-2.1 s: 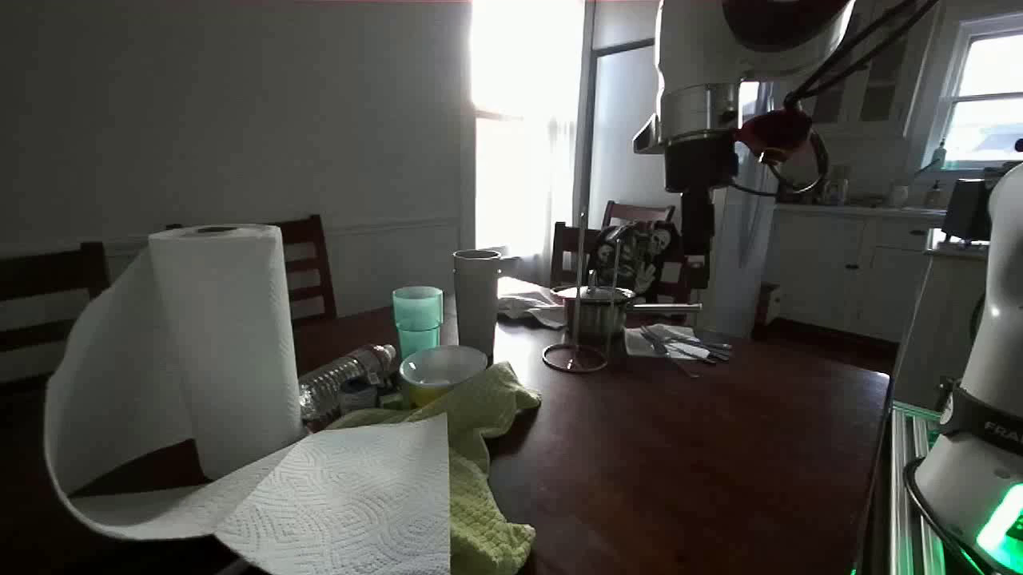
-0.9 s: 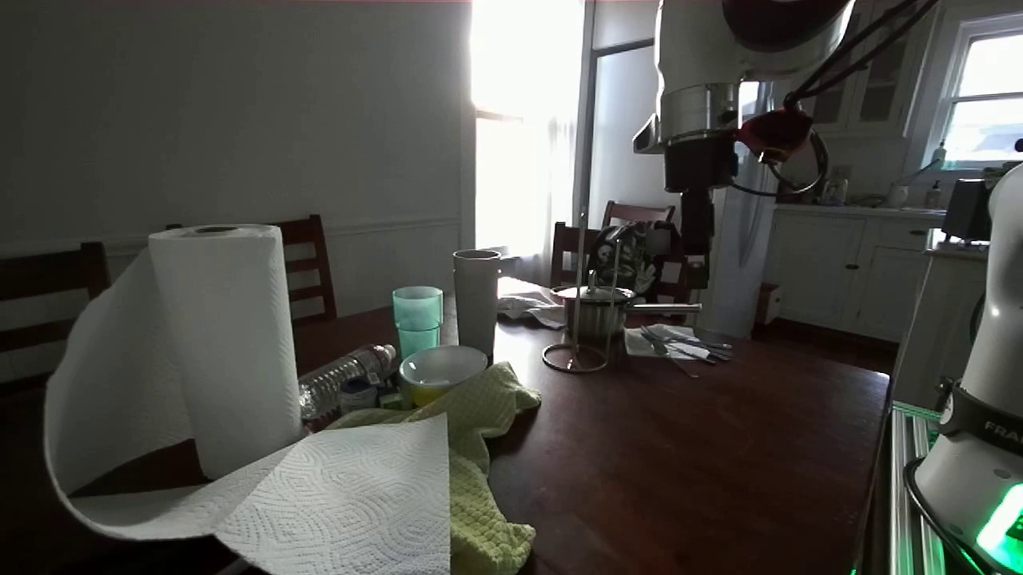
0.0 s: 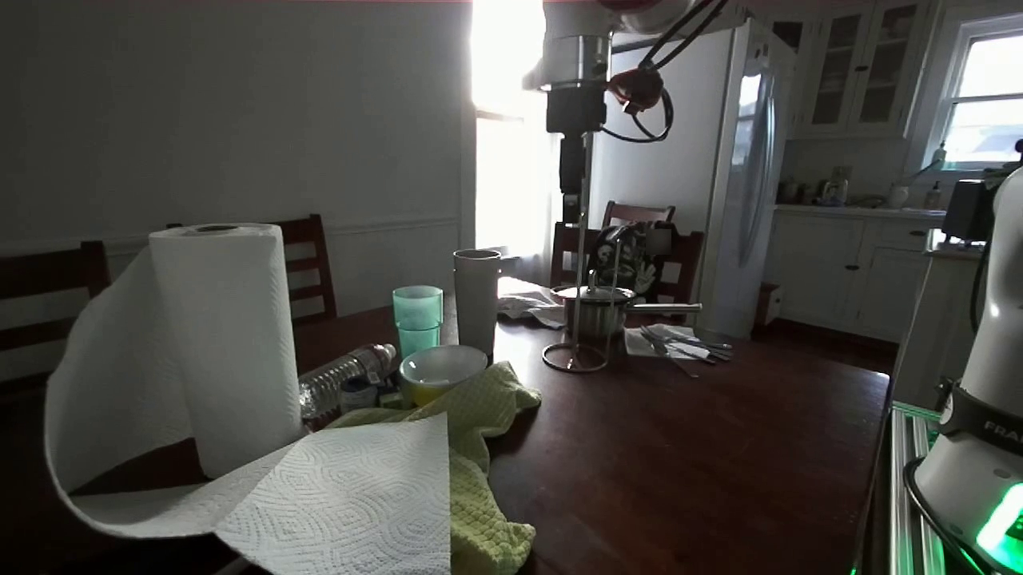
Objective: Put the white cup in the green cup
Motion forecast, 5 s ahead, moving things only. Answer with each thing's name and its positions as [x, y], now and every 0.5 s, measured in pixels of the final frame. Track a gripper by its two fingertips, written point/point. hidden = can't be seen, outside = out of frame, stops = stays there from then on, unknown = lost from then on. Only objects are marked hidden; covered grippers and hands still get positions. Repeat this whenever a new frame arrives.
white cup: [476, 305] [476, 305] [476, 305] [476, 305] [476, 305] [476, 305] [476, 305] [475, 304] [471, 301] [455, 266] [446, 232]
gripper: [573, 214]/[570, 223] [530, 227]/[530, 236] [525, 228]/[525, 237] [521, 237]/[521, 247] [499, 239]/[502, 251] [484, 247]/[490, 259] [477, 260]/[483, 273] [479, 278]/[484, 289] [477, 286]/[478, 289] [458, 258]/[458, 259] [454, 215]/[454, 216]

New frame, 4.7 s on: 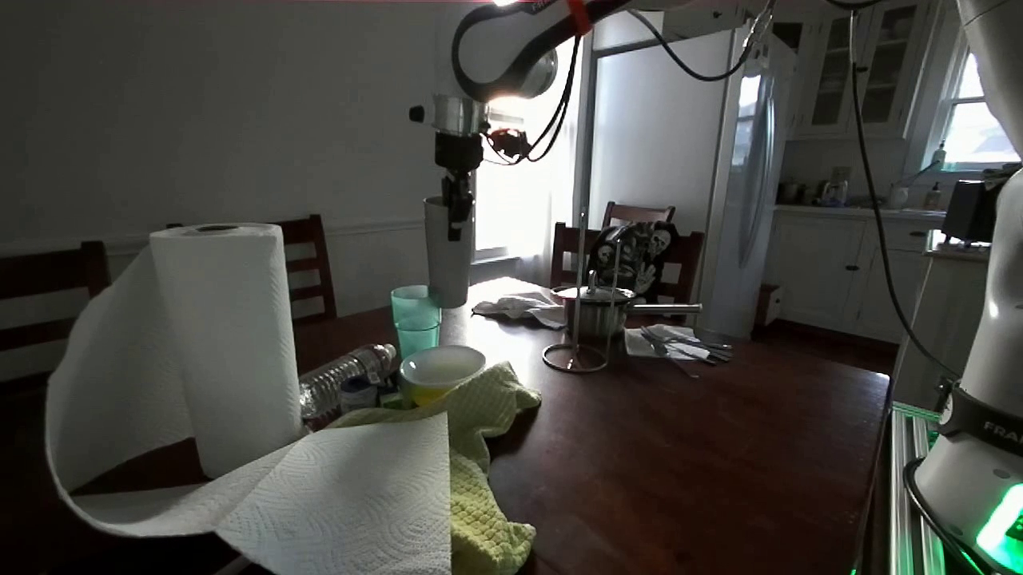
white cup: [448, 251] [445, 223] [444, 216] [438, 219] [426, 228] [418, 234] [416, 242] [420, 259] [422, 270] stops
gripper: [454, 239]/[454, 240] [452, 208]/[453, 209] [444, 200]/[444, 201] [442, 202]/[442, 203] [427, 209]/[427, 210] [418, 215]/[418, 216] [417, 225]/[417, 225] [420, 242]/[420, 243] [422, 253]/[421, 253] [419, 252]/[418, 256] [418, 241]/[415, 251]

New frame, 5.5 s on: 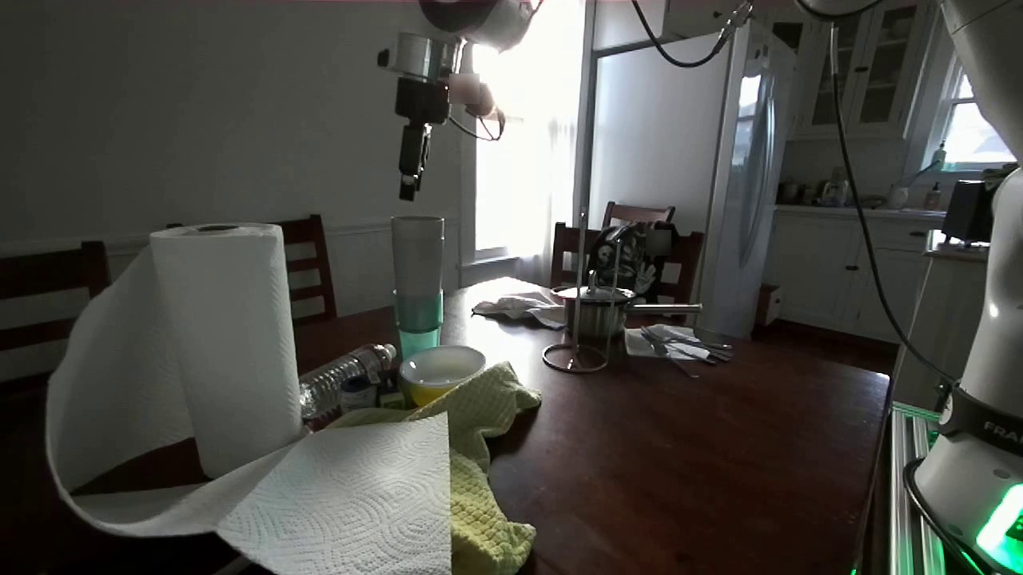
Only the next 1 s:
gripper: [414, 191]/[407, 201] [453, 142]/[441, 148] [516, 135]/[506, 140]

